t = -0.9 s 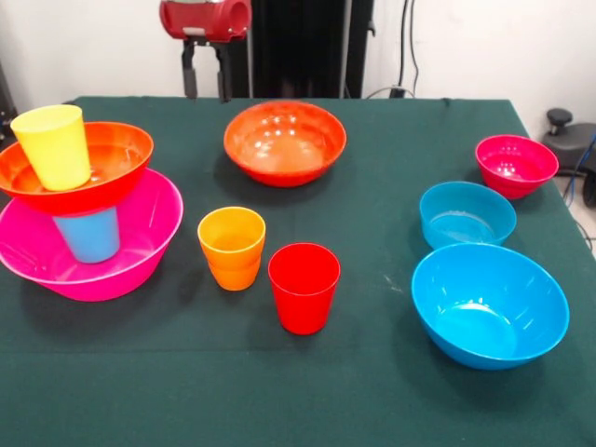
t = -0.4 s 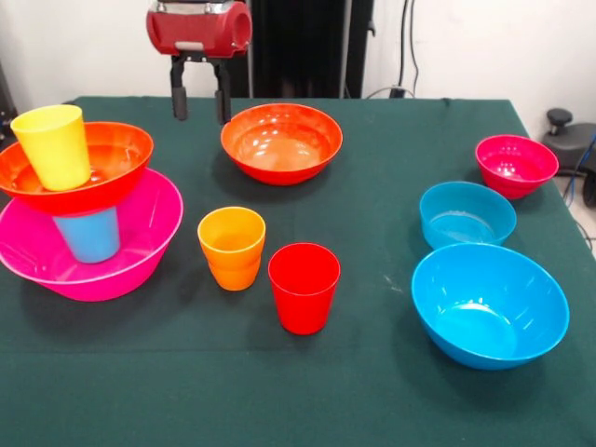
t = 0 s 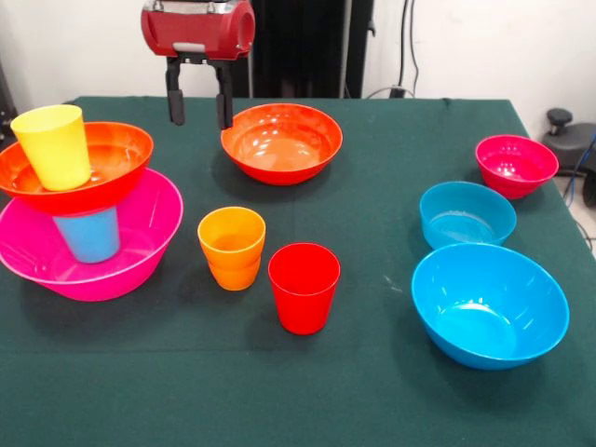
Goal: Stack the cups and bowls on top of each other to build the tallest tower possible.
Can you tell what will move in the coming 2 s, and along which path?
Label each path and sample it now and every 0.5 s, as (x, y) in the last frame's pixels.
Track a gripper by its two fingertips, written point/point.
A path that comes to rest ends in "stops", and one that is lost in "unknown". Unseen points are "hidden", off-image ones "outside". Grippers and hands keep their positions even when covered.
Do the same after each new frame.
gripper: (222, 127)/(187, 123) (252, 144)/(216, 142) (288, 159)/(252, 158) (291, 170)/(256, 170) (286, 178)/(251, 180)

